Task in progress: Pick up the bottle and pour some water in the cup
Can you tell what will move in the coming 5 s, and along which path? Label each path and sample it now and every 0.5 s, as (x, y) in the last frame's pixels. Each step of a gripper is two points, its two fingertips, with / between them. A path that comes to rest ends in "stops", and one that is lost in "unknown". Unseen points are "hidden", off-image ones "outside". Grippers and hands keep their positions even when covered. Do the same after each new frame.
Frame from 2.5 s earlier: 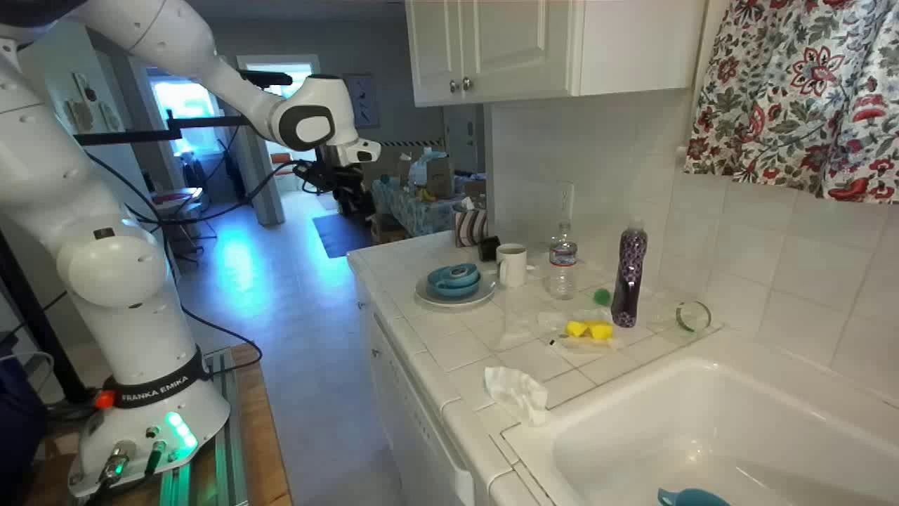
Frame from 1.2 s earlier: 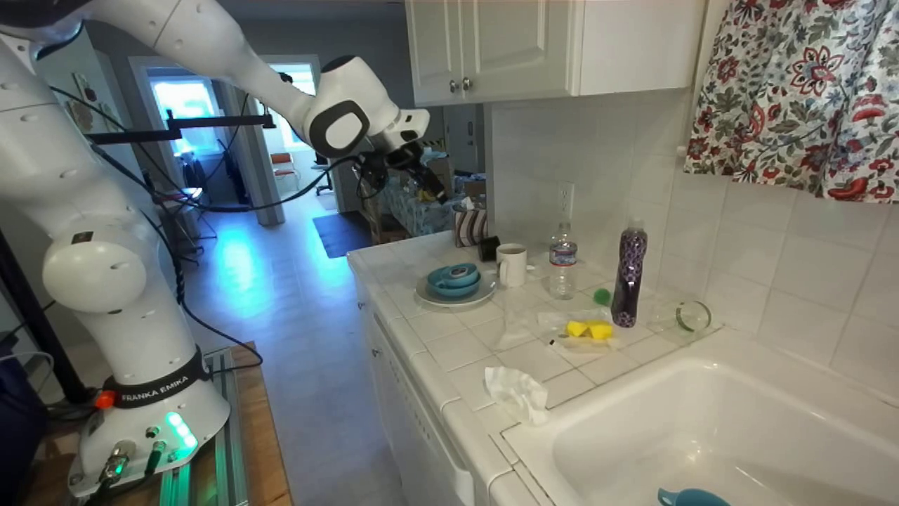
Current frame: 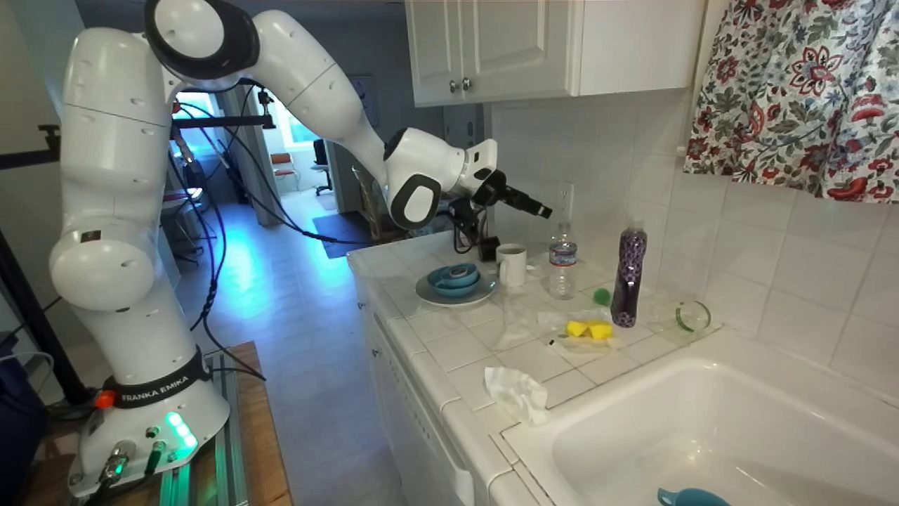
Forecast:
gripper: (549, 212)/(529, 203) (544, 205)/(525, 198) (558, 217)/(541, 207) (558, 220)/(541, 209) (560, 221)/(543, 210) (571, 225)/(553, 215) (572, 225)/(553, 216) (573, 224)/(555, 216) (576, 229)/(561, 222) stops

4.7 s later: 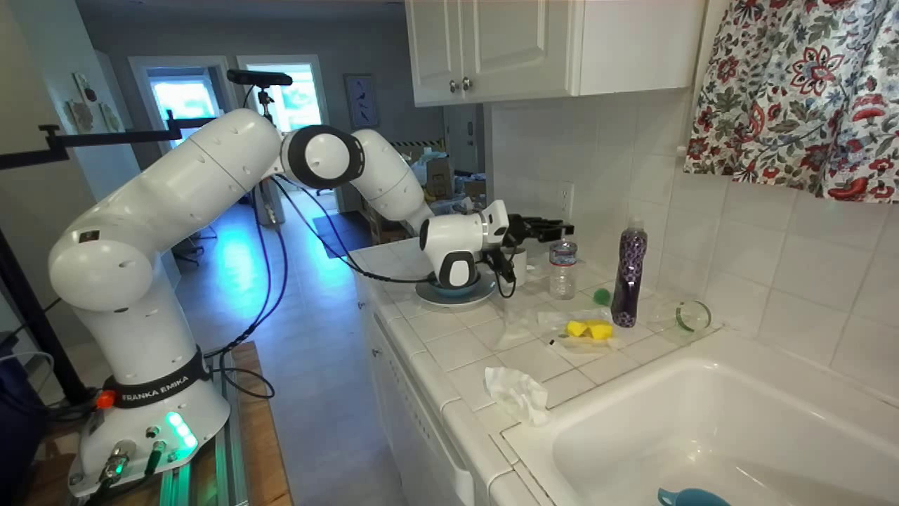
clear plastic water bottle: (562, 264) (562, 264) (560, 260) (556, 252) (551, 249) (546, 249) (539, 254) (532, 259) (530, 258) (534, 252) (536, 250)
gripper: (572, 228)/(561, 223) (570, 225)/(564, 222) (569, 221)/(563, 218) (563, 205)/(557, 202) (566, 193)/(560, 193) (547, 206)/(540, 208) (542, 210)/(536, 213) (533, 210)/(526, 213) (529, 214)/(522, 219) (522, 212)/(516, 219) (521, 215)/(515, 223)

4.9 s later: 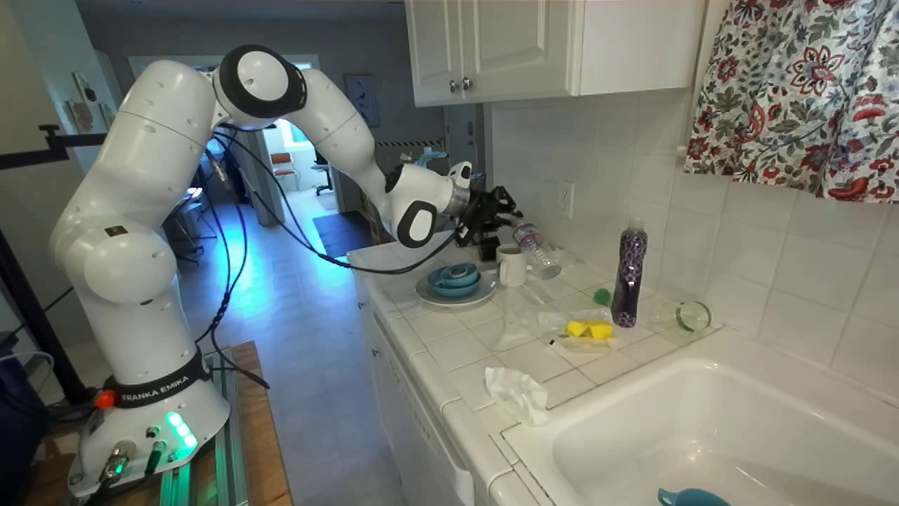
clear plastic water bottle: (535, 250) (539, 250) (539, 250) (541, 245) (543, 242) (544, 239) (544, 232) (546, 228) stops

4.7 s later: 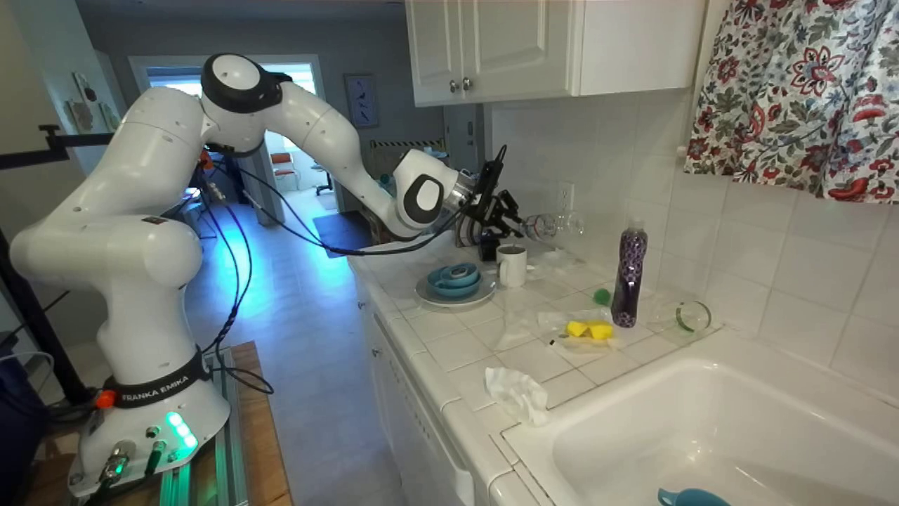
clear plastic water bottle: (549, 225) (548, 226) (548, 227) (550, 228) (552, 229) (559, 230) (565, 231) (569, 236) (569, 245) (569, 259) (568, 267)
gripper: (525, 224)/(521, 234) (526, 211)/(522, 221) (531, 201)/(526, 212) (539, 192)/(534, 201) (549, 181)/(544, 187) (563, 182)/(559, 184) (573, 189)/(569, 186) (577, 203)/(574, 198) (579, 208)/(575, 203) (579, 224)/(575, 220) (580, 227)/(574, 222)

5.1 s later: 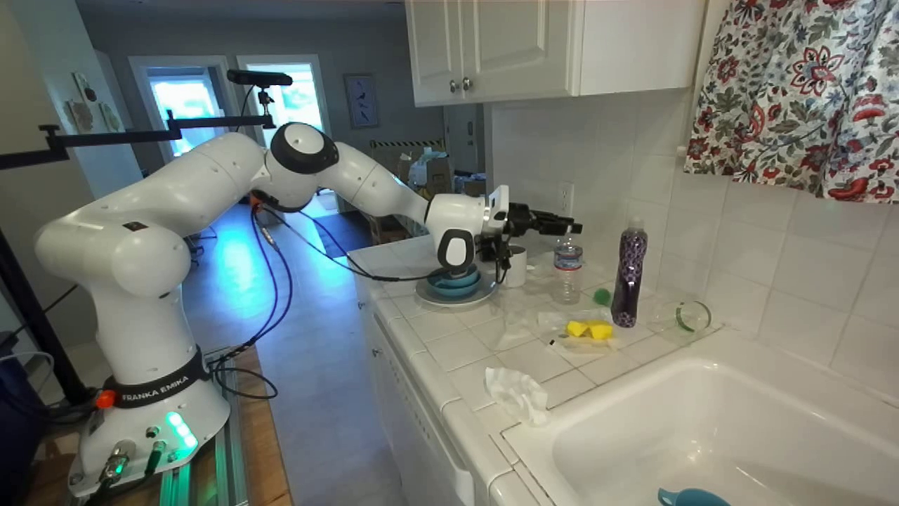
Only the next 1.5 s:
gripper: (580, 226)/(572, 221) (574, 212)/(562, 205) (541, 173)/(525, 170) (528, 169)/(511, 166)

